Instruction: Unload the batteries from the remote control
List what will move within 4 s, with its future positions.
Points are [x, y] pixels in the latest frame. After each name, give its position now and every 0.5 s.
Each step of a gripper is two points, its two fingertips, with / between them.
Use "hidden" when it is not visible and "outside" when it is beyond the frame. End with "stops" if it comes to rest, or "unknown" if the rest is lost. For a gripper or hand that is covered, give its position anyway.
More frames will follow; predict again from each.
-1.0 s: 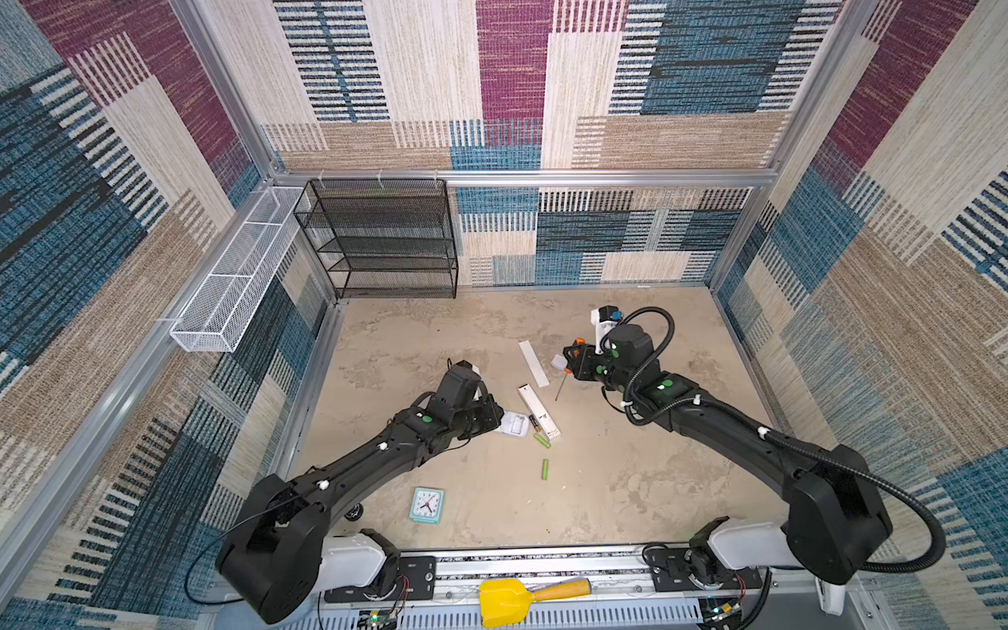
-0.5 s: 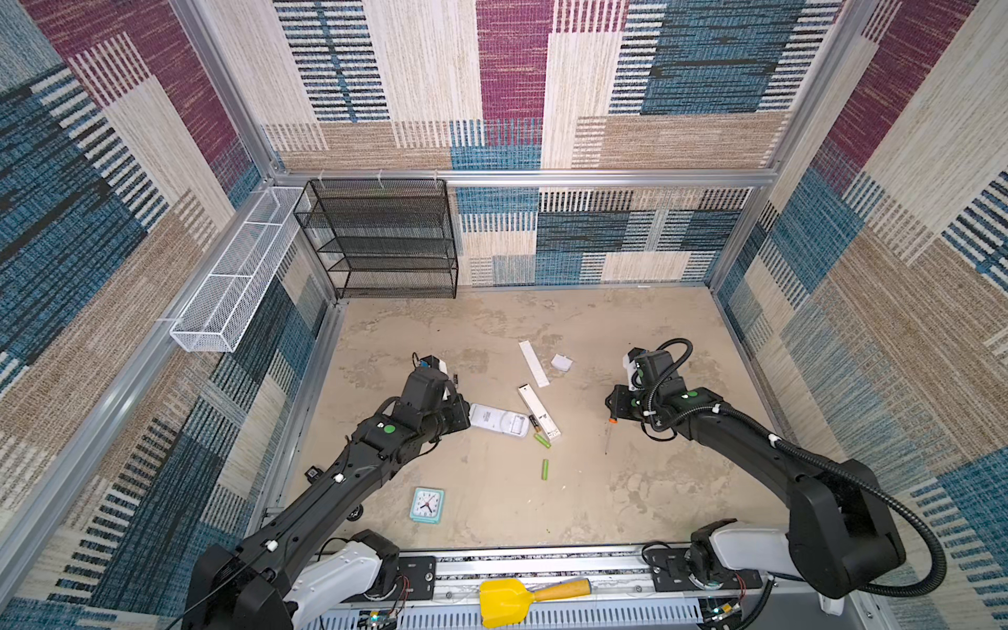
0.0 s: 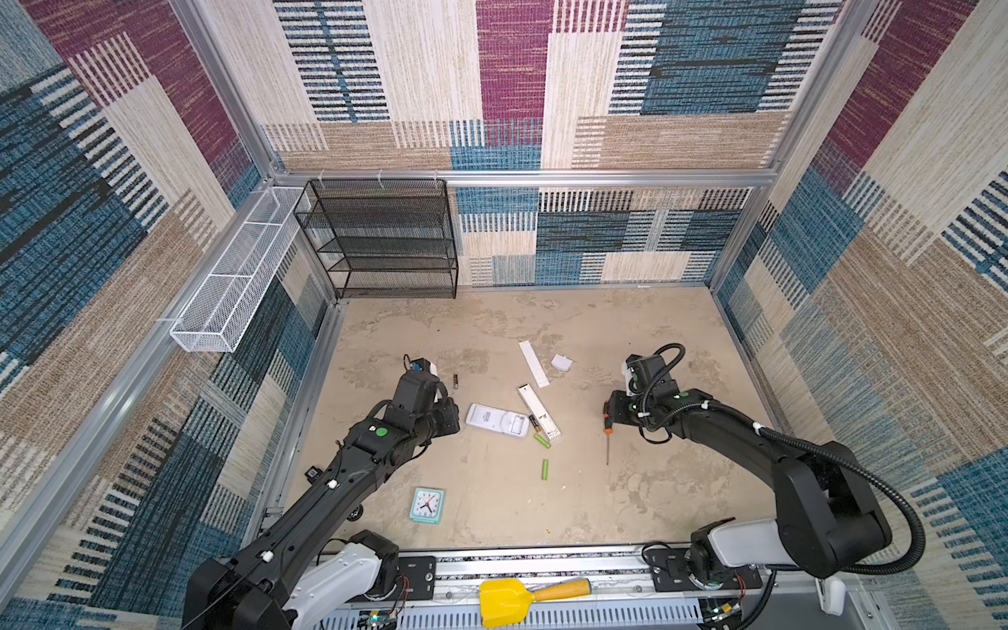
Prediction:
orange and black screwdriver: [608, 432] [572, 416] [554, 419] stops
robot's left gripper: [445, 412]/[457, 409] [413, 393]/[435, 389] [392, 388]/[422, 382] [368, 376]/[409, 372] [364, 402]/[405, 395] [373, 399]/[412, 394] [375, 374]/[414, 370] stops
robot's right gripper: [605, 408]/[619, 410] [613, 380]/[638, 384] [616, 362]/[642, 367] [653, 358]/[697, 367] [659, 369]/[702, 377] [651, 365]/[694, 368] stops

